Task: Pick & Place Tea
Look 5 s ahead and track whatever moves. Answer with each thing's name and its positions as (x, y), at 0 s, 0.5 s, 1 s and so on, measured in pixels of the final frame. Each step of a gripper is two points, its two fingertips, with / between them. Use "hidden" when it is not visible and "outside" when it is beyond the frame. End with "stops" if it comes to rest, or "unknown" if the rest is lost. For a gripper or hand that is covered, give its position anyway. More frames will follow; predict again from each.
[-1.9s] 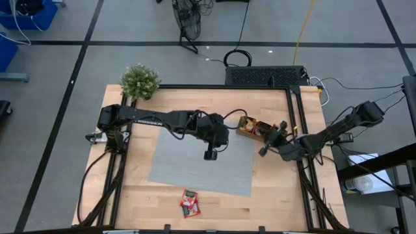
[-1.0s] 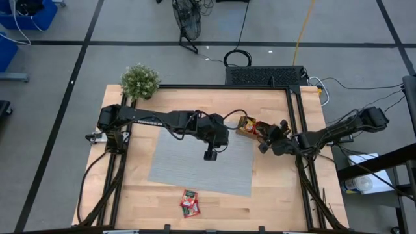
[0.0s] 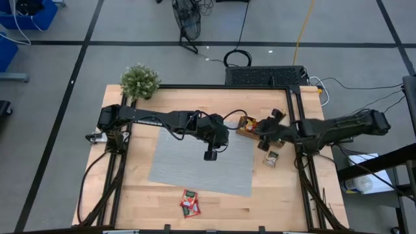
robot's right gripper: (253, 129)/(256, 123) (259, 133)/(261, 127) (259, 130)/(261, 124) (263, 127)/(265, 121) (262, 132)/(263, 128) (257, 127)/(257, 127) (259, 128)/(259, 128) (259, 128)/(259, 128) (263, 127)/(263, 127) (263, 131)/(263, 131) (266, 131)/(266, 131)

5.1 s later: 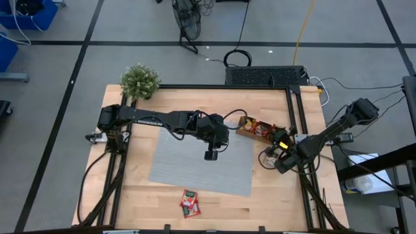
robot's right gripper: (267, 131)/(267, 131) (270, 132)/(270, 132) (270, 132)/(270, 132) (267, 130)/(269, 128) (260, 154)/(262, 146) (270, 163)/(271, 157) (274, 164)/(274, 163) (270, 153)/(270, 153) (273, 160)/(274, 155) (277, 162)/(278, 154) (278, 163)/(278, 163)

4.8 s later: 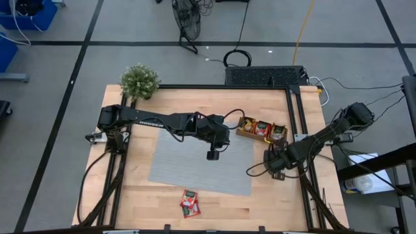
robot's right gripper: (279, 162)/(279, 159) (267, 164)/(267, 163) (279, 164)/(278, 155) (279, 165)/(282, 157) (271, 166)/(271, 166) (257, 154)/(257, 154) (259, 155)/(259, 149) (261, 157)/(261, 152) (258, 159)/(258, 159) (278, 137)/(278, 137) (276, 140)/(277, 139)

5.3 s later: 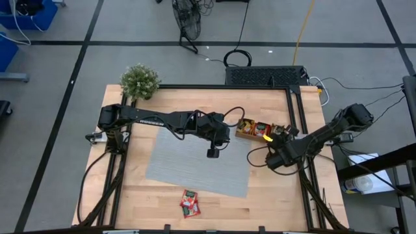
robot's right gripper: (275, 139)/(278, 136) (276, 138)/(280, 133) (275, 139)/(279, 134) (275, 140)/(280, 135) (275, 139)/(278, 135) (274, 138)/(274, 138) (273, 140)/(273, 140) (271, 140)/(271, 140) (272, 139)/(272, 139) (272, 143)/(272, 142) (270, 143)/(270, 143)

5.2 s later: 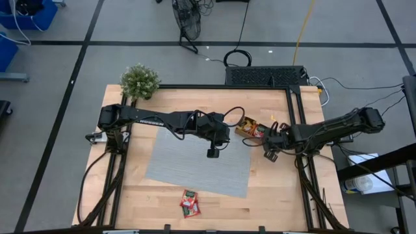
red tea packet: (188, 199) (188, 199) (188, 199) hidden (189, 199) (192, 199) (202, 187) (225, 158) (248, 132) stops
robot's left gripper: (230, 139)/(230, 141) (230, 139)/(230, 142) (210, 158)/(210, 160) (190, 193)/(192, 198) (188, 202)/(189, 212) (190, 200)/(190, 207) (192, 202)/(192, 203) (223, 150)/(223, 151) (244, 135)/(244, 135) (243, 129)/(242, 130) (244, 130)/(244, 130)
robot's right gripper: (270, 144)/(271, 143) (266, 144)/(267, 142) (254, 149)/(254, 146) (252, 152)/(252, 149) (254, 149)/(253, 146) (254, 149)/(253, 146) (253, 150)/(253, 147) (255, 149)/(255, 146) (258, 142)/(258, 140) (259, 133)/(261, 125) (250, 133)/(252, 126)

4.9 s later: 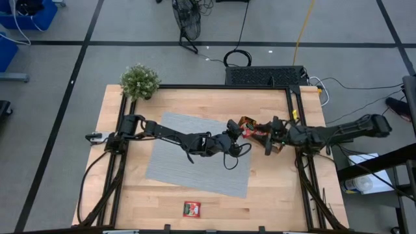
red tea packet: (249, 130) (251, 131) (255, 132) (257, 132) (257, 133) (262, 129) stops
robot's left gripper: (244, 130)/(243, 130) (244, 131)/(244, 131) (241, 132)/(241, 135) (245, 134)/(245, 137) stops
robot's right gripper: (252, 134)/(254, 127) (248, 131)/(248, 129) (251, 126)/(251, 126) (259, 137)/(259, 137) (258, 135)/(258, 135) (258, 136)/(258, 136) (256, 134)/(257, 132) (257, 129)/(261, 125) (257, 123)/(261, 118) (256, 131)/(256, 131) (258, 133)/(258, 133)

